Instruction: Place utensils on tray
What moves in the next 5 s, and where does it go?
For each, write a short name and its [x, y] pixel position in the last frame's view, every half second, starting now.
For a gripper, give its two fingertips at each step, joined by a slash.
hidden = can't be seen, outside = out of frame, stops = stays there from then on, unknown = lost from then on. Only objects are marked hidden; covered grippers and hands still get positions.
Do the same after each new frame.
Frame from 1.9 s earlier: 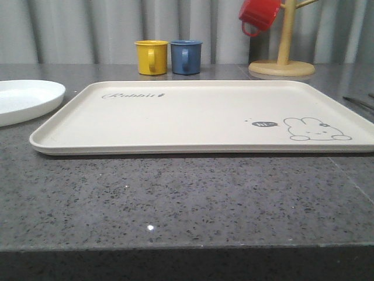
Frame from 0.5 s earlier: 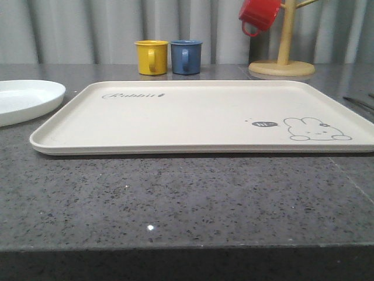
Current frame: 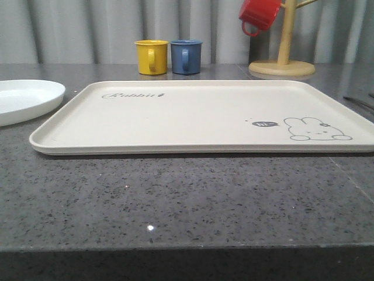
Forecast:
white plate: [5, 102] [5, 102] [7, 101] [9, 100] [11, 99] [104, 89] [144, 94] [148, 108] [150, 114] stops
left gripper: outside outside outside outside outside [92, 75]/[85, 80] [102, 65]/[89, 68] [119, 48]/[95, 48] [114, 40]/[86, 39] [93, 39]/[64, 37] [71, 37]/[42, 36]

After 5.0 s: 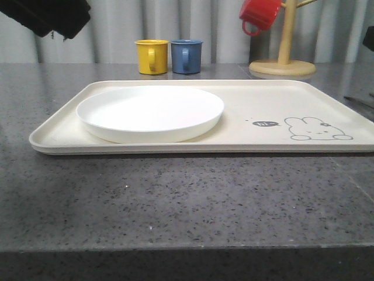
metal fork: [368, 107] [367, 104] [350, 85] [269, 81] [260, 111] stops
right gripper: outside outside [350, 90]/[354, 92] [254, 82]/[263, 84] [257, 101]/[275, 100] [333, 59]/[361, 59] outside outside outside [291, 115]/[305, 118] [308, 102]/[329, 103]

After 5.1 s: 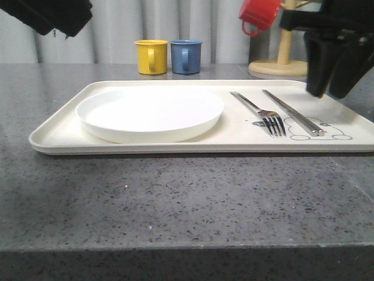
metal spoon: hidden hidden hidden hidden [332, 98] [327, 114] stops
left gripper: [73, 36]/[44, 34] [73, 36]/[44, 34] [73, 36]/[44, 34] [73, 36]/[44, 34] [74, 35]/[45, 34] [75, 34]/[46, 32] [76, 32]/[47, 31] [76, 32]/[47, 31] [75, 32]/[48, 31] [67, 31]/[54, 33] [60, 32]/[57, 33]
right gripper: [315, 96]/[338, 97] outside outside outside [317, 93]/[327, 97] [308, 106]/[331, 110] [324, 8]/[345, 10] outside outside outside outside

